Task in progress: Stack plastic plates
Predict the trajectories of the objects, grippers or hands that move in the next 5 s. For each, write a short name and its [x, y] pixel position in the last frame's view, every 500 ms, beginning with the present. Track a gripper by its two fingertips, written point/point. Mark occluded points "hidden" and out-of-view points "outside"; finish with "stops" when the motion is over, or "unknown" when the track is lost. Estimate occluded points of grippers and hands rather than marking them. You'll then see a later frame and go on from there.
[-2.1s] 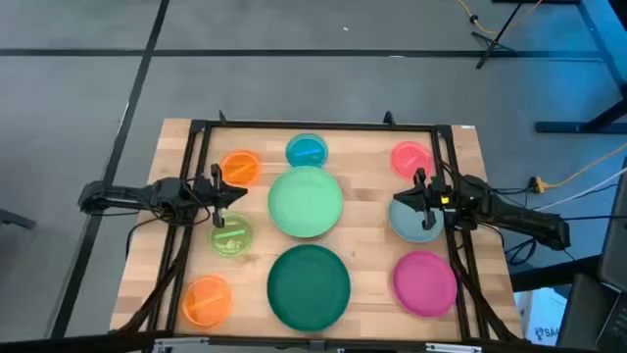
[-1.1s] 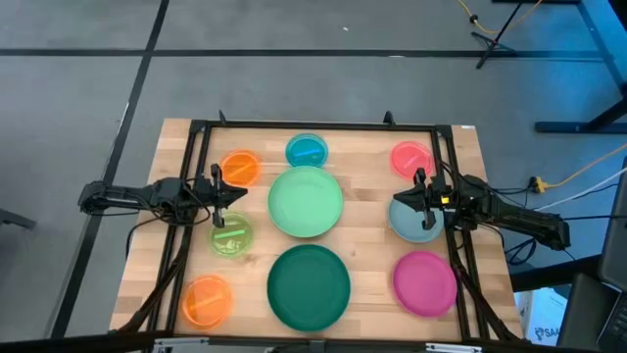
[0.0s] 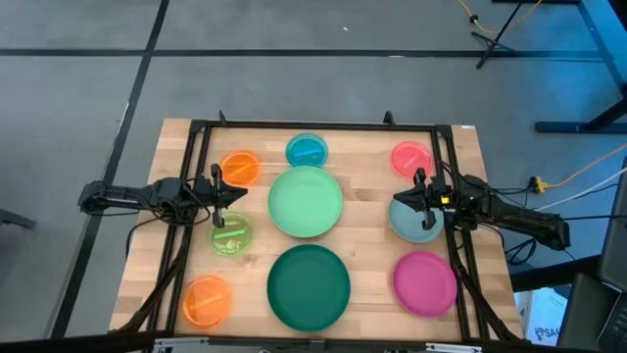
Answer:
dark green plate: [309, 287] [309, 287] [309, 287] [309, 287] [309, 287] [309, 287] [309, 287] [309, 287] [308, 285] [311, 282] [324, 287]
robot's left gripper: [247, 190]/[248, 191] [247, 190]/[247, 191] [244, 184]/[244, 184] [241, 177]/[241, 178] [250, 193]/[250, 194] [251, 182]/[251, 183] [250, 179]/[250, 180] stops
robot's right gripper: [394, 197]/[394, 197] [394, 197]/[394, 197] [394, 196]/[394, 196] [397, 187]/[397, 187] [367, 203]/[367, 202] [340, 233]/[340, 233] [334, 246]/[334, 239] [328, 252]/[329, 244] [329, 253]/[331, 245] [333, 255]/[335, 247] [332, 249]/[332, 249]

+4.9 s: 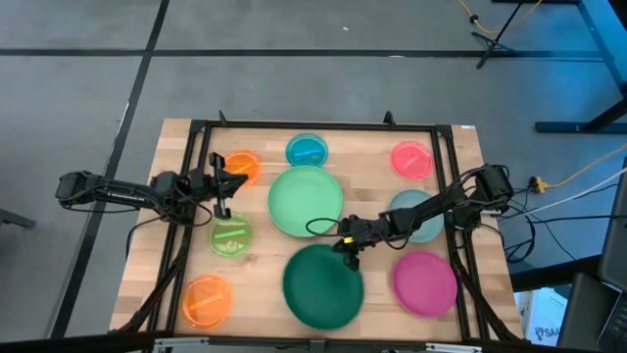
dark green plate: [322, 286] [331, 290] [318, 277] [313, 244] [307, 210] [305, 200] stops
robot's right gripper: [333, 250]/[333, 249] [332, 248]/[332, 248] [323, 233]/[323, 233] [318, 190]/[318, 190] [323, 164]/[323, 164] [323, 168]/[324, 167] [327, 176]/[331, 168] [360, 197]/[363, 188] [381, 222]/[386, 213] [409, 259]/[409, 248] [410, 260]/[409, 250]

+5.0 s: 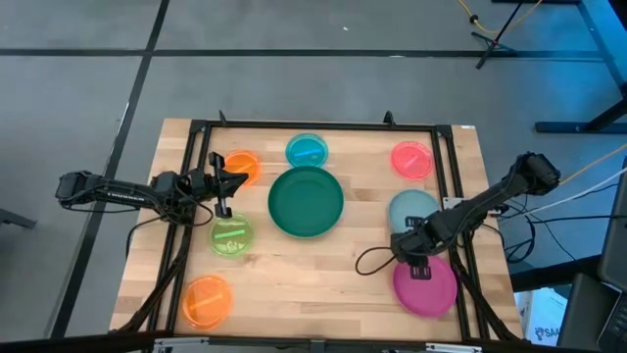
magenta plate: [424, 283] [424, 283] [419, 290] [387, 285] [345, 261] [324, 215] [309, 201] stops
robot's right gripper: [410, 260]/[409, 250] [406, 263]/[404, 253] [404, 261]/[404, 259] [386, 255]/[386, 255] [355, 233]/[355, 233] [340, 192]/[340, 192] [329, 177]/[329, 177] [323, 182]/[323, 182] [323, 182]/[323, 182] [322, 183]/[324, 181] [328, 186]/[330, 181]

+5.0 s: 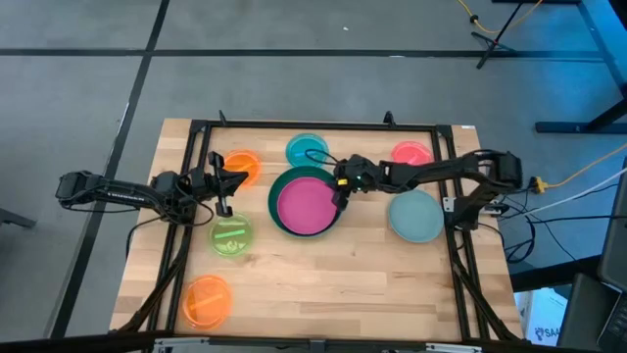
gray-blue plate: [415, 216] [415, 216] [415, 216] [415, 216] [415, 216] [415, 215] [407, 212] [390, 208] [369, 208] [345, 210] [322, 202]
robot's right gripper: [328, 186]/[330, 181] [349, 215]/[350, 208] [372, 241]/[372, 234] [387, 244]/[388, 237] [395, 235]/[397, 228] [396, 233]/[398, 227] [396, 231]/[396, 231] [389, 234]/[389, 234] [374, 232]/[374, 232] [353, 238]/[353, 238] [333, 229]/[333, 229]

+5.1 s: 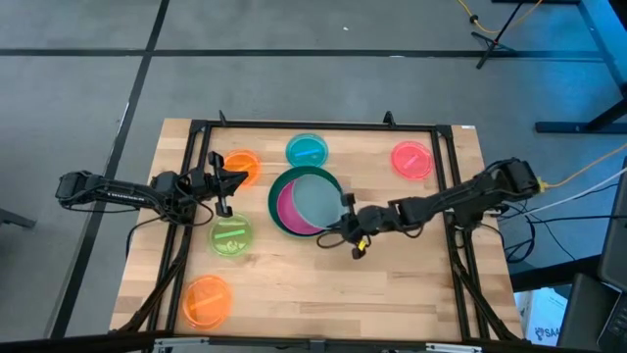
small translucent pink plate: [411, 160] [411, 160] [411, 160] [411, 160] [411, 160] [411, 160] [411, 160] [411, 159] [407, 154] [386, 158] [366, 162]
robot's right gripper: [329, 228]/[329, 228] [319, 221]/[319, 221] [320, 224]/[319, 219] [334, 215]/[334, 208] [376, 182]/[379, 175] [387, 170]/[392, 165] [389, 169]/[394, 165] [389, 168]/[392, 165] [388, 168]/[388, 168] [376, 172]/[376, 172] [361, 174]/[361, 174]

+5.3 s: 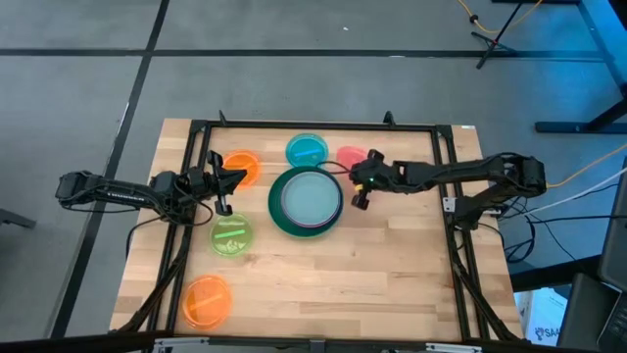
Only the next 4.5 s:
small translucent pink plate: [354, 165] [332, 178] [317, 188] [311, 194] stops
robot's left gripper: [247, 171]/[247, 171] [247, 171]/[247, 171] [247, 171]/[247, 171] [247, 171]/[247, 171] [247, 171]/[247, 171] [247, 171]/[247, 171] [248, 173]/[248, 174] [250, 176]/[250, 177] [259, 166]/[263, 173] [255, 181]/[259, 187]
robot's right gripper: [352, 178]/[352, 178] [334, 194]/[334, 194] [326, 208]/[326, 208] [320, 215]/[320, 215] [322, 215]/[322, 215] [323, 211]/[323, 211] [322, 214]/[321, 214] [321, 217]/[320, 207] [350, 211]/[350, 201] [366, 182]/[368, 171]

